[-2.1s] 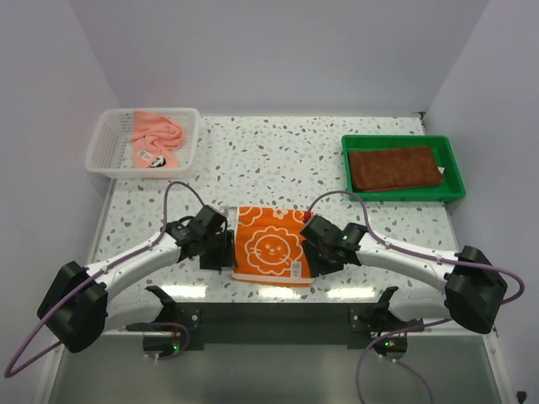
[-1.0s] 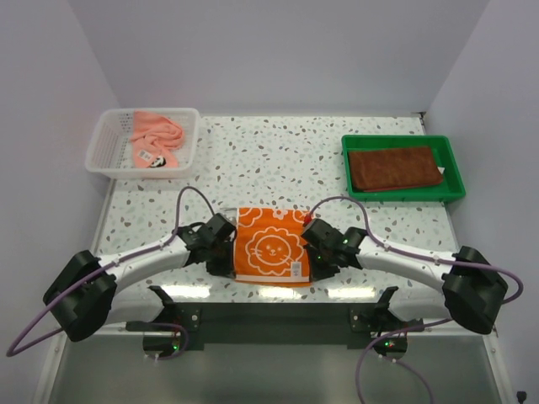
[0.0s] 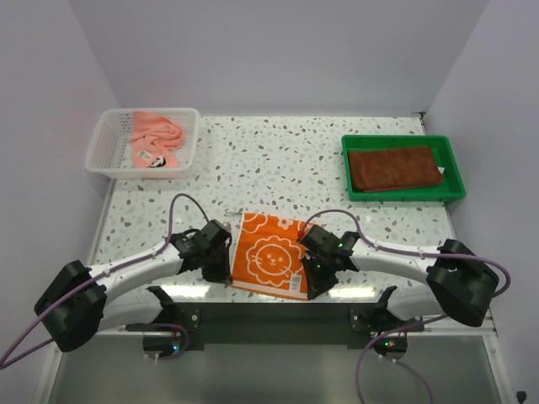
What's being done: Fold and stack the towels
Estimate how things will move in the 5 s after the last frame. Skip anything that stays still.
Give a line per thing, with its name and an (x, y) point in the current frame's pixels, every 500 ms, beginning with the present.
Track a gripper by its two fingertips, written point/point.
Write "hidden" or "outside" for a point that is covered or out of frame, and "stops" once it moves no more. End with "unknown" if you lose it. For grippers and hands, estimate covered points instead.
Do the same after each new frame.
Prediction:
orange towel with white lion pattern: (272, 256) (273, 256) (275, 257) (275, 256) (276, 249) (276, 247) (276, 247) (276, 247) (276, 245) (273, 238) (273, 228)
robot's left gripper: (229, 281)/(231, 281) (214, 280)/(235, 278) (239, 232)/(254, 234) (247, 215)/(252, 216) (231, 202)/(255, 208) (229, 193)/(247, 206) (231, 197)/(246, 210) (232, 202)/(245, 214) (234, 210)/(241, 216) (238, 207)/(238, 207) (235, 194)/(235, 194)
robot's right gripper: (310, 298)/(310, 298) (310, 268)/(320, 264) (320, 227)/(322, 226) (313, 226)/(314, 226) (305, 201)/(310, 198) (307, 207)/(312, 202) (304, 209)/(308, 204) (306, 208)/(306, 208) (306, 208)/(306, 208) (308, 205)/(308, 205) (312, 190)/(312, 190)

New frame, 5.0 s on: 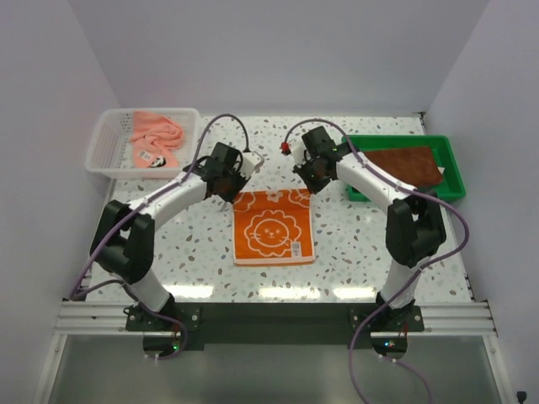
orange towel with white lion pattern: (273, 227) (274, 241) (275, 245) (273, 247) (272, 249) (271, 250) stops
robot's left gripper: (235, 195)/(235, 195) (234, 224)/(234, 224) (236, 242)/(236, 242) (234, 249)/(234, 249) (229, 257)/(234, 258) (226, 262)/(236, 263) (248, 248)/(252, 248) (242, 269)/(245, 269) (237, 258)/(246, 258) (234, 265)/(239, 265) (234, 240)/(258, 243)
robot's right gripper: (312, 190)/(312, 190) (313, 218)/(313, 218) (317, 240)/(317, 240) (314, 246)/(314, 246) (314, 256)/(315, 255) (312, 278)/(317, 275) (297, 251)/(302, 249) (303, 268)/(308, 267) (297, 257)/(302, 256) (303, 265)/(307, 264) (326, 238)/(351, 241)

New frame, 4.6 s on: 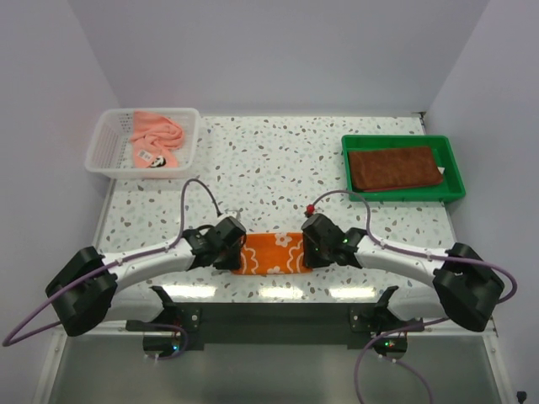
orange towel with white lion pattern: (271, 253) (271, 254) (270, 254) (269, 254) (266, 252) (265, 251) (268, 251) (273, 244) (297, 214) (344, 169) (368, 163)
robot's left gripper: (233, 265)/(241, 265) (247, 235)/(271, 241) (307, 260)/(318, 272) (307, 262)/(316, 274) (306, 265)/(306, 265) (304, 256)/(304, 257) (305, 254)/(305, 255) (297, 245)/(314, 260) (244, 194)/(274, 202) (176, 201)/(207, 201) (173, 200)/(204, 200)
robot's right gripper: (304, 263)/(308, 263) (334, 235)/(362, 241) (345, 233)/(370, 244) (343, 236)/(367, 246) (333, 233)/(355, 245) (313, 234)/(327, 250) (288, 234)/(299, 249) (294, 243)/(294, 243) (316, 198)/(316, 198) (370, 150)/(370, 150) (397, 151)/(397, 151)

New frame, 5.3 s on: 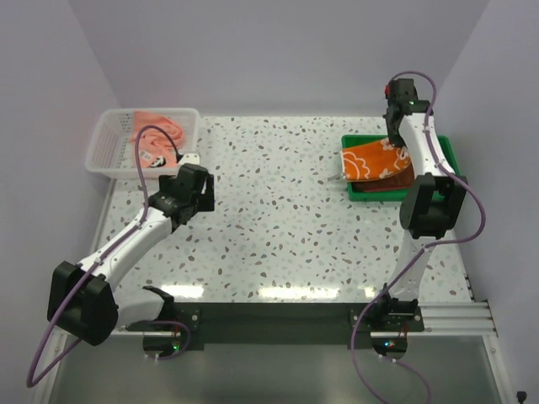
orange towel with white lion pattern: (376, 161) (385, 167) stops
pink towel with panda patch: (156, 140) (156, 140) (156, 140) (156, 140) (157, 140) (159, 141) (161, 117) (236, 168) (272, 228) stops
robot's left gripper: (173, 201)/(204, 200) (174, 201)/(204, 201) (177, 196)/(207, 195) (143, 147)/(169, 134) (141, 165)/(161, 152) (153, 158)/(153, 158) (164, 88)/(164, 88) (246, 115)/(246, 115) (252, 237)/(270, 242) (209, 205)/(227, 199) (208, 193)/(225, 188)
robot's right gripper: (405, 146)/(405, 146) (407, 154)/(410, 154) (406, 146)/(435, 147) (310, 184)/(338, 181) (293, 197)/(318, 192) (293, 201)/(318, 196) (303, 195)/(329, 188) (320, 180)/(350, 173) (319, 196)/(345, 187) (297, 225)/(311, 217) (298, 245)/(312, 236)

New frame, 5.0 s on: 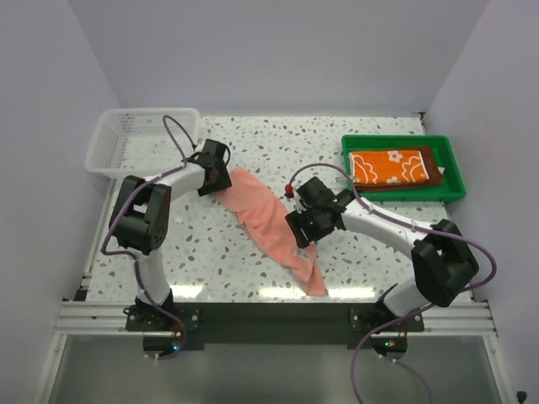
pink towel with panda patch: (272, 228) (268, 225) (270, 223) (270, 222) (286, 199) (309, 156) (281, 198) (275, 213) (277, 217) (278, 222) (279, 232)
robot's left gripper: (209, 192)/(225, 187) (214, 187)/(220, 186) (218, 186)/(220, 186) (216, 186)/(218, 186) (223, 131)/(225, 131) (233, 128)/(235, 127) (213, 177)/(215, 177) (198, 169)/(219, 168) (219, 171)/(241, 170) (232, 195)/(251, 195) (247, 191)/(267, 195)
robot's right gripper: (299, 246)/(313, 237) (303, 253)/(317, 247) (307, 241)/(315, 239) (310, 240)/(310, 240) (354, 177)/(354, 177) (377, 166)/(377, 166) (313, 264)/(313, 264) (281, 284)/(297, 268) (320, 241)/(330, 238) (322, 258)/(335, 255) (295, 300)/(308, 291)

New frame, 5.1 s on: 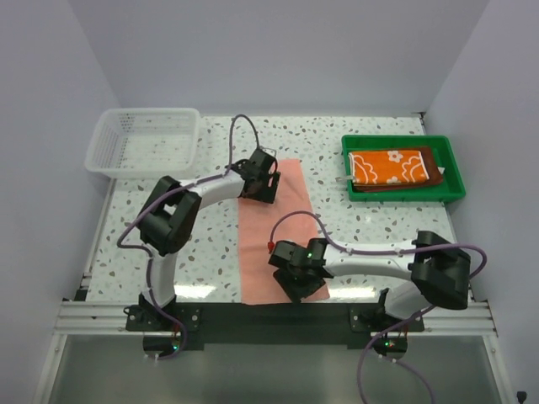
pink towel with panda patch: (279, 235) (279, 235) (279, 235) (279, 234) (279, 234) (279, 233) (279, 233) (278, 227) (276, 209) (275, 207) (275, 219)
robot's left gripper: (248, 193)/(269, 198) (219, 151)/(239, 155) (222, 162)/(238, 166) (222, 160)/(239, 164) (222, 165)/(239, 169) (225, 163)/(237, 164) (236, 165)/(239, 165) (238, 154)/(238, 154) (235, 132)/(235, 132) (232, 162)/(233, 162) (234, 207)/(234, 207)
robot's right gripper: (295, 302)/(308, 292) (303, 194)/(313, 190) (302, 164)/(308, 161) (294, 162)/(301, 159) (297, 159)/(297, 159) (297, 159)/(297, 159) (299, 160)/(299, 160) (304, 153)/(304, 153) (307, 127)/(307, 127) (313, 155)/(313, 155) (315, 207)/(315, 207)

